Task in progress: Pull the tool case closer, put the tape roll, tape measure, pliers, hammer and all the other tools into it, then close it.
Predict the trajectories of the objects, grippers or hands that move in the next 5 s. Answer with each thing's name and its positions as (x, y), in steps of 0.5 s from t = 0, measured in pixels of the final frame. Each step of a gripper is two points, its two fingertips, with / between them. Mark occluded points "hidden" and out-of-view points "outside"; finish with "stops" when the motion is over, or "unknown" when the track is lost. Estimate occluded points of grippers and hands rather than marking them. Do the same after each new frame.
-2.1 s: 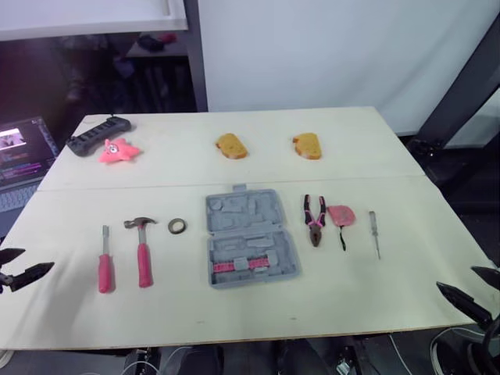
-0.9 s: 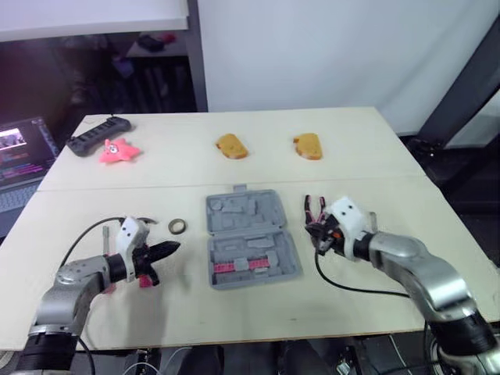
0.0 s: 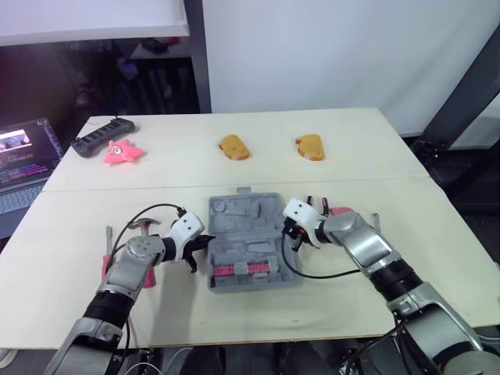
grey tool case: (252, 242) (245, 281) (239, 302) (240, 305) (238, 307) (237, 307) (235, 306) (234, 305) (236, 305) (243, 305) (250, 307)
left gripper: (213, 236)/(216, 237) (203, 272)/(205, 274) (198, 288)/(200, 291) (198, 294)/(200, 296) (196, 297)/(198, 299) (193, 298)/(196, 300) (147, 306)/(150, 309) (136, 293)/(138, 295) (176, 297)/(178, 300) (194, 298)/(196, 301) (204, 299)/(206, 302)
right gripper: (284, 229)/(282, 231) (281, 266)/(280, 269) (280, 285)/(278, 288) (280, 288)/(278, 290) (278, 291)/(277, 293) (281, 287)/(280, 289) (325, 273)/(323, 275) (356, 279)/(353, 281) (306, 295)/(304, 297) (287, 291)/(285, 294) (291, 289)/(290, 292)

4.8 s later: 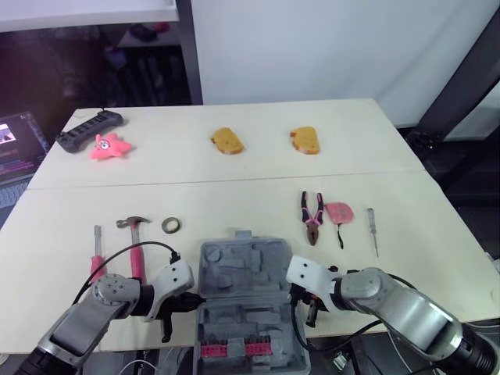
left gripper: (204, 298)/(206, 301) (204, 301)/(206, 303) (206, 295)/(208, 298) (206, 293)/(209, 296) (165, 291)/(168, 293) (62, 284)/(65, 286) (5, 280)/(10, 280) (75, 248)/(82, 261) (155, 211)/(155, 240) (171, 226)/(166, 260) (175, 230)/(173, 249)
right gripper: (291, 291)/(290, 294) (291, 287)/(290, 290) (291, 284)/(289, 287) (293, 283)/(291, 286) (336, 285)/(328, 290) (436, 289)/(413, 299) (493, 289)/(461, 304) (402, 261)/(380, 289) (295, 234)/(286, 271) (295, 229)/(283, 263) (298, 229)/(284, 262)

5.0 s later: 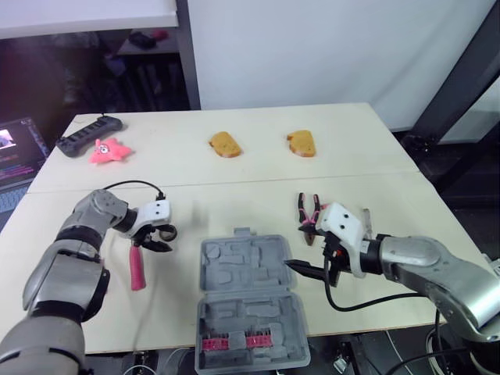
black tape roll: (168, 233) (180, 223) (202, 238) (212, 250) stops
left gripper: (175, 230)/(173, 249) (183, 223)/(184, 232) (201, 239)/(202, 245) (212, 251)/(210, 261) (214, 250)/(209, 265) (218, 244)/(209, 269) (219, 239)/(214, 263) (219, 239)/(218, 259) (220, 238)/(219, 255) (220, 240)/(220, 256) (194, 233)/(195, 247)
right gripper: (298, 229)/(284, 262) (299, 229)/(284, 262) (296, 229)/(281, 262) (295, 230)/(279, 263) (295, 231)/(279, 264) (295, 231)/(280, 264) (295, 230)/(279, 263) (296, 230)/(280, 262) (297, 229)/(280, 260) (300, 227)/(283, 258) (331, 231)/(310, 259)

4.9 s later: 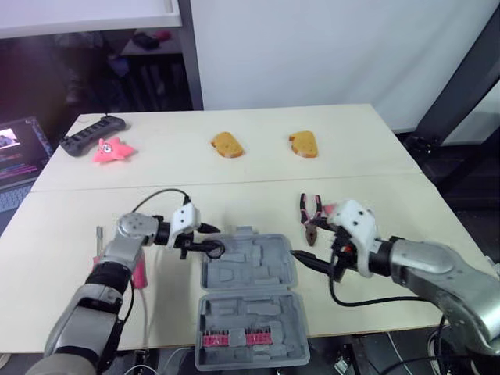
pink tape measure: (337, 215) (337, 215) (337, 215) (337, 215) (336, 214) (331, 213) (329, 211) (329, 220) (330, 270) (316, 300) (316, 300)
left gripper: (220, 231)/(220, 247) (90, 238)/(98, 248) (35, 271)/(58, 283) (77, 271)/(100, 291) (166, 253)/(179, 284) (186, 251)/(192, 292) (192, 253)/(196, 298) (192, 257)/(195, 301) (198, 258)/(198, 302) stops
right gripper: (309, 221)/(290, 251) (420, 270)/(391, 291) (433, 279)/(404, 300) (404, 263)/(374, 277) (356, 235)/(325, 241) (349, 227)/(322, 231) (338, 222)/(325, 224) (335, 232)/(330, 234) (332, 284)/(327, 285) (323, 316)/(319, 318) (345, 310)/(311, 320)

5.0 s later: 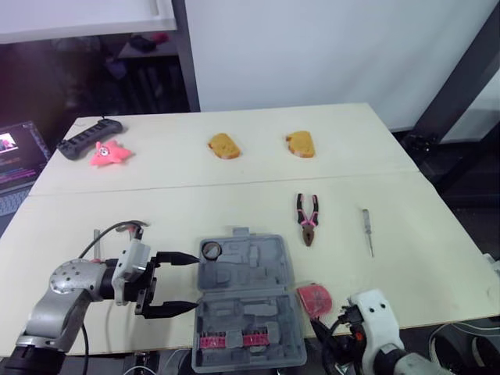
pink tape measure: (316, 300) (316, 300) (316, 300) (316, 301) (288, 258) (276, 249) (273, 250) (271, 247) stops
left gripper: (200, 260)/(199, 305) (200, 261)/(199, 306) (197, 265)/(197, 310) (197, 261)/(198, 306) (196, 251)/(198, 293) (197, 248)/(200, 290) (199, 250)/(203, 291) stops
right gripper: (345, 310)/(311, 320) (330, 287)/(330, 318) (309, 280)/(326, 317) (308, 284)/(320, 316) (287, 245)/(288, 274) (277, 235)/(270, 265) (273, 237)/(268, 266) (272, 233)/(271, 258) (271, 230)/(272, 250) (266, 230)/(264, 242) (271, 235)/(268, 246)

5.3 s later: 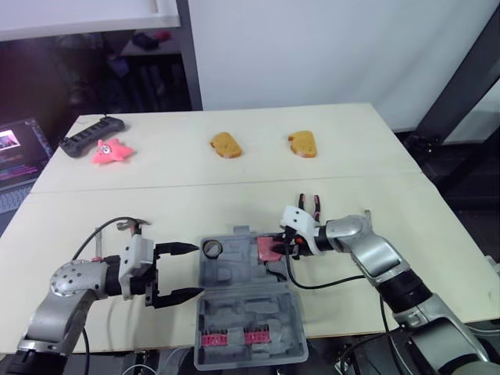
pink and black pliers: (310, 220) (310, 220) (310, 220) (310, 220) (310, 220) (310, 220) (309, 219) (310, 219) (316, 232) (321, 258) (324, 271)
left gripper: (200, 248)/(205, 289) (197, 245)/(201, 286) (55, 251)/(77, 275) (18, 264)/(46, 283) (86, 260)/(105, 287) (154, 256)/(164, 291) (182, 257)/(187, 296) (181, 260)/(186, 300) (184, 260)/(189, 300) (190, 260)/(194, 300) (190, 261)/(193, 300)
right gripper: (272, 238)/(270, 248) (267, 239)/(266, 250) (398, 276)/(379, 300) (424, 278)/(401, 304) (381, 258)/(358, 274) (338, 238)/(316, 243) (315, 225)/(298, 227) (314, 226)/(306, 228) (323, 243)/(316, 246) (332, 273)/(324, 276) (335, 287)/(327, 290)

